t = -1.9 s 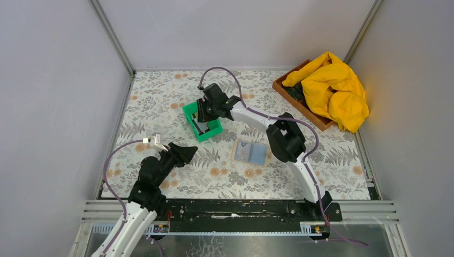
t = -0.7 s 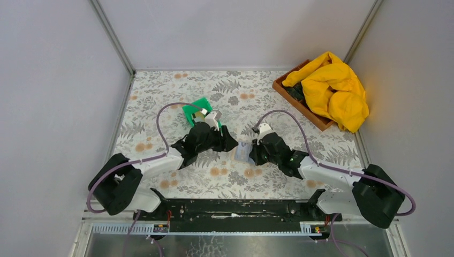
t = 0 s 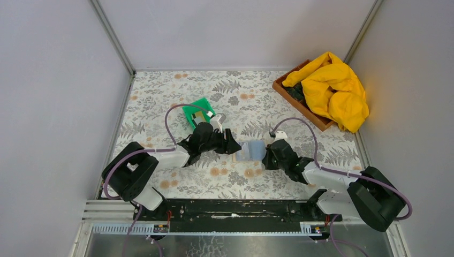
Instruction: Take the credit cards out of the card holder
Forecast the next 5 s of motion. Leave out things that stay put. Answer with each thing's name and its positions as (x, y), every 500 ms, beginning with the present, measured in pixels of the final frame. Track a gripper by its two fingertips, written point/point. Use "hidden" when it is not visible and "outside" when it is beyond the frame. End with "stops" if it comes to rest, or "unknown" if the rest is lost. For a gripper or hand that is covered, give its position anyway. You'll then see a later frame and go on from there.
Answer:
robot's left gripper: (233, 145)/(241, 146) (236, 145)/(241, 145) (240, 151)/(242, 151) stops
robot's right gripper: (263, 161)/(263, 161) (258, 153)/(258, 153) (249, 148)/(249, 148) (248, 148)/(249, 148) (249, 148)/(252, 147) (247, 149)/(250, 149) (246, 148)/(248, 148) (243, 149)/(245, 148) (243, 149)/(245, 149) (248, 147)/(249, 147) (249, 147)/(249, 147)

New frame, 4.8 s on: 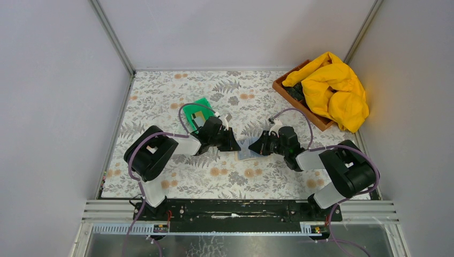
silver credit card: (247, 148) (247, 148) (252, 147) (255, 143) (253, 132) (236, 116) (209, 113) (200, 118) (199, 119) stops
robot's left gripper: (239, 148)/(240, 148) (239, 148)/(240, 148) (239, 147)/(240, 147) (238, 147)/(241, 147) (232, 149)/(235, 149) (223, 137)/(227, 138) (202, 129)/(207, 129) stops
robot's right gripper: (249, 147)/(249, 147) (249, 147)/(249, 147) (256, 143)/(256, 143) (261, 139)/(261, 139) (261, 133)/(261, 133) (244, 109)/(244, 109) (213, 111)/(213, 111) (205, 115)/(205, 115) (199, 114)/(199, 114) (198, 116)/(199, 116) (199, 117)/(202, 116)

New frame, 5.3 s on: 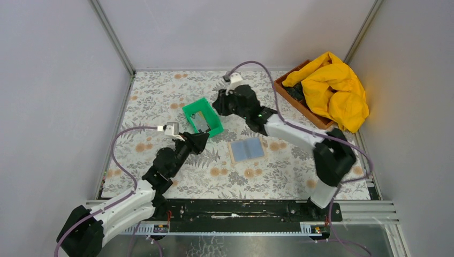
robot's left gripper: (205, 133)/(209, 133) (231, 144)/(231, 144) (236, 149)/(236, 149) (236, 151)/(236, 151) (236, 150)/(236, 150) (236, 150)/(236, 150) (235, 150)/(235, 150) (233, 145)/(233, 145) (232, 145)/(232, 145) (238, 154)/(238, 154) (239, 153)/(239, 153)
robot's right gripper: (213, 105)/(217, 103) (259, 138)/(259, 138) (264, 150)/(264, 150) (266, 152)/(266, 152) (263, 153)/(263, 153) (257, 154)/(257, 154) (249, 151)/(249, 151) (244, 145)/(244, 145) (243, 147)/(243, 147) (256, 143)/(256, 143) (259, 147)/(259, 147)

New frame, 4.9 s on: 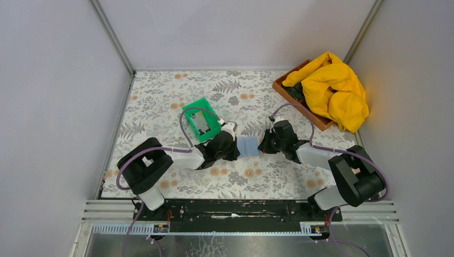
robot's left gripper: (239, 153)/(239, 153) (239, 153)/(239, 153) (240, 152)/(240, 152) (241, 152)/(241, 152) (241, 152)/(241, 152) (227, 156)/(227, 156) (223, 152)/(223, 152) (216, 150)/(224, 151) (208, 143)/(220, 144) stops
robot's right gripper: (259, 148)/(259, 148) (260, 148)/(260, 148) (258, 147)/(258, 147) (251, 148)/(251, 148) (245, 148)/(245, 148) (240, 149)/(240, 149) (246, 140)/(246, 140) (261, 141)/(275, 139) (288, 132)/(308, 133) (299, 133)/(319, 137) (300, 127)/(319, 130)

